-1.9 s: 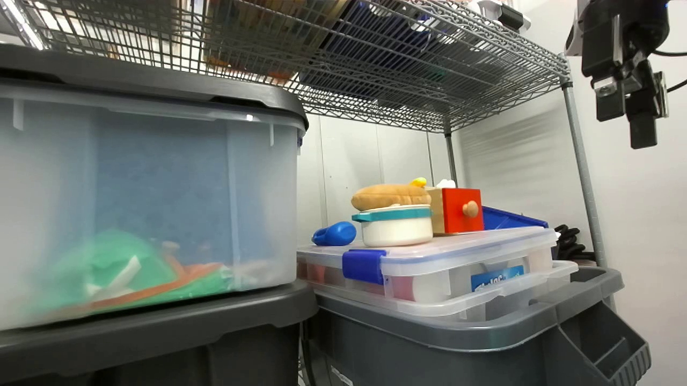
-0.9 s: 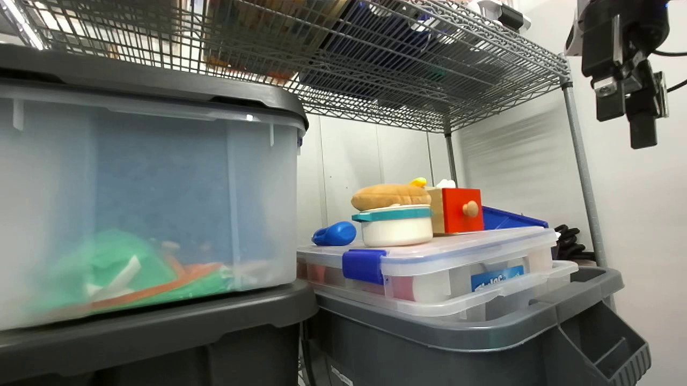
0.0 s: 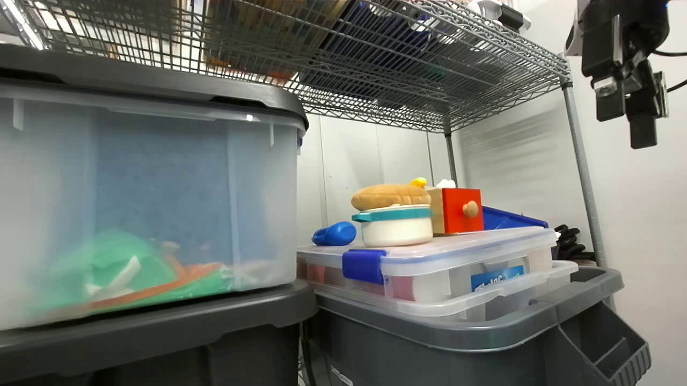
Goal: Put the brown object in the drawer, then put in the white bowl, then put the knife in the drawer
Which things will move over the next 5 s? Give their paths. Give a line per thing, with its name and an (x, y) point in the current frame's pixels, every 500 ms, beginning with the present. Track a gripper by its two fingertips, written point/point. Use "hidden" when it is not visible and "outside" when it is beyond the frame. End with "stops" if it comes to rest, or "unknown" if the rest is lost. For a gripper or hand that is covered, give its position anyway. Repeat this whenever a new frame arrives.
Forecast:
gripper: (644, 146)/(612, 120) (644, 146)/(612, 120) (644, 146)/(612, 120) (644, 146)/(612, 120) (644, 146)/(612, 120) (644, 146)/(612, 120) (644, 146)/(612, 120) (644, 146)/(612, 120) (644, 146)/(612, 120) (644, 147)/(613, 121) (622, 155)/(592, 136)

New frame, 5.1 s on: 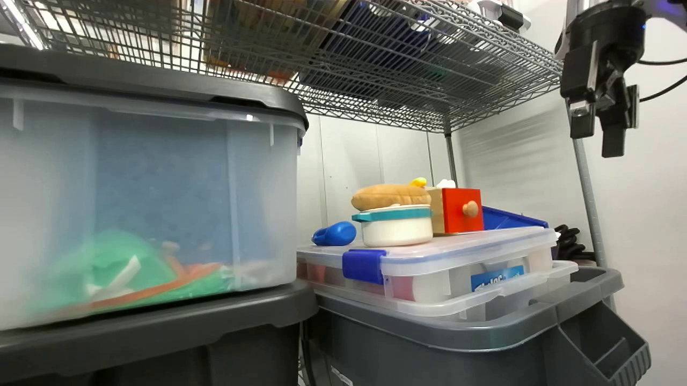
gripper: (614, 156)/(585, 138) (577, 159)/(552, 147) (548, 160)/(526, 154) (525, 169)/(503, 169) (507, 174)/(485, 175) (486, 170)/(465, 172) (478, 175)/(457, 179) (466, 174)/(444, 176) (467, 186)/(444, 186) (472, 186)/(449, 186) (468, 188)/(443, 188)

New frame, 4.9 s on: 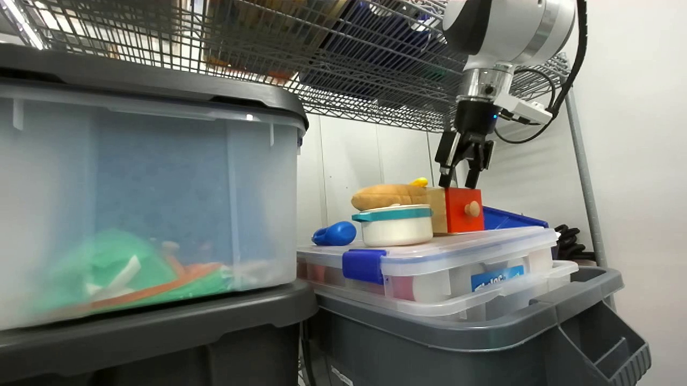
gripper: (468, 187)/(444, 187) (462, 189)/(438, 189) (457, 188)/(432, 187) (453, 183)/(429, 182) (452, 189)/(429, 188) (441, 198)/(428, 198) (428, 201)/(424, 201) stops

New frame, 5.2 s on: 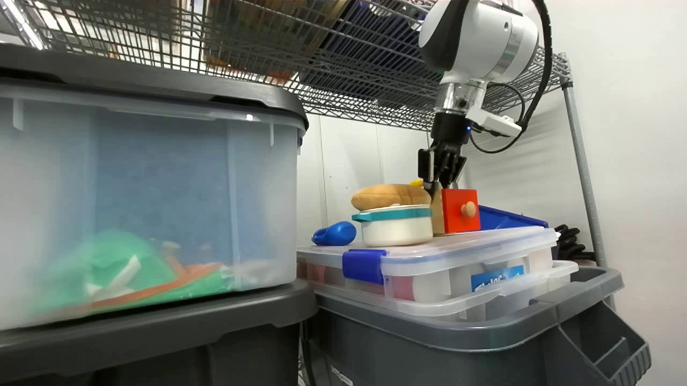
gripper: (437, 200)/(426, 200) (445, 193)/(423, 192) (447, 188)/(422, 186) (445, 177)/(421, 174) (440, 177)/(417, 174) (432, 171)/(408, 165) (427, 169)/(403, 159) (415, 187)/(393, 179) (413, 194)/(392, 186) (407, 197)/(395, 193) (402, 197)/(401, 196)

